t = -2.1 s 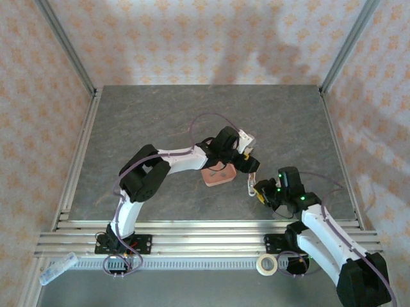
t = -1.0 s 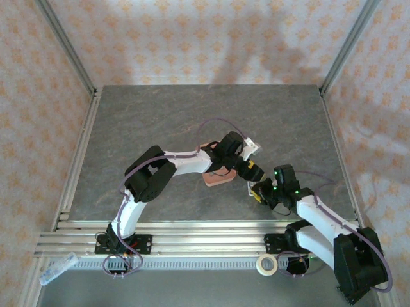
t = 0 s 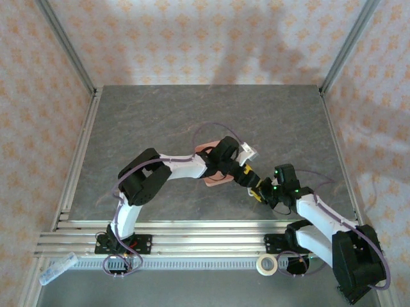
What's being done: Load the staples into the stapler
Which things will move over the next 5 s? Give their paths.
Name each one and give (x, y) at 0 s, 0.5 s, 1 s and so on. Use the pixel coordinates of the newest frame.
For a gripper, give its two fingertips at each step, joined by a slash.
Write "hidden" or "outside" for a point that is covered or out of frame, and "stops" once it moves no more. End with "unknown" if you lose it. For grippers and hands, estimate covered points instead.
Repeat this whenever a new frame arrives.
robot's left gripper: (254, 174)/(261, 182) (253, 175)/(260, 184) (253, 176)/(260, 184) (252, 177)/(259, 186) (254, 180)/(260, 187) (252, 182)/(259, 189) (251, 182)/(257, 190) (247, 180)/(254, 187) (243, 179)/(250, 184) stops
robot's right gripper: (253, 191)/(254, 194) (253, 191)/(254, 194) (253, 191)/(255, 194) (253, 191)/(255, 193) (255, 192)/(257, 194) (257, 193)/(261, 197) (259, 193)/(264, 198) (261, 191)/(266, 196) (261, 184)/(266, 190) (258, 191)/(261, 194) (259, 192)/(261, 194)

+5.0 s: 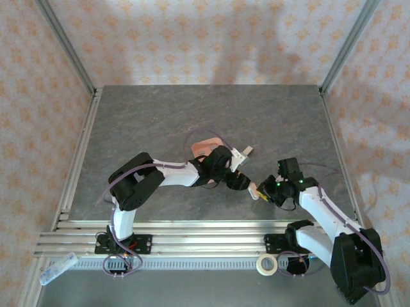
pink and white mini stapler: (253, 191) (253, 191) (253, 191) (253, 191) (253, 191) (254, 190) (256, 188) (258, 184) (261, 166) (264, 157) (264, 157)
robot's left gripper: (244, 177)/(251, 183) (244, 175)/(252, 181) (243, 169)/(252, 176) (237, 166)/(246, 172) (237, 165)/(246, 172) (235, 166)/(244, 172) (234, 165)/(243, 171) (231, 163)/(240, 168) (223, 158)/(234, 164) (195, 149)/(210, 153) (152, 138)/(175, 139)
robot's right gripper: (259, 192)/(261, 194) (259, 191)/(264, 195) (261, 183)/(272, 190) (256, 185)/(268, 188) (252, 187)/(264, 189) (249, 189)/(261, 190) (252, 191)/(259, 191) (258, 184)/(263, 184) (260, 163)/(264, 164) (260, 152)/(271, 154) (270, 131)/(283, 134)

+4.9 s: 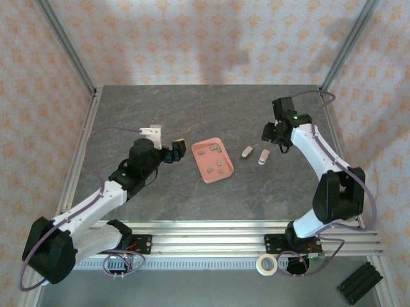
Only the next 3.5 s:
robot's left gripper: (161, 138)/(182, 140) (132, 145)/(157, 144) (117, 153)/(142, 149) (115, 155)/(139, 150) (120, 149)/(144, 146) (120, 140)/(143, 137) (122, 143)/(145, 141) (124, 142)/(146, 141)
robot's right gripper: (268, 137)/(280, 140) (271, 133)/(294, 139) (275, 142)/(298, 148) (275, 143)/(298, 149) (277, 141)/(299, 147) (276, 145)/(297, 150) (275, 142)/(296, 145) (276, 141)/(297, 145)

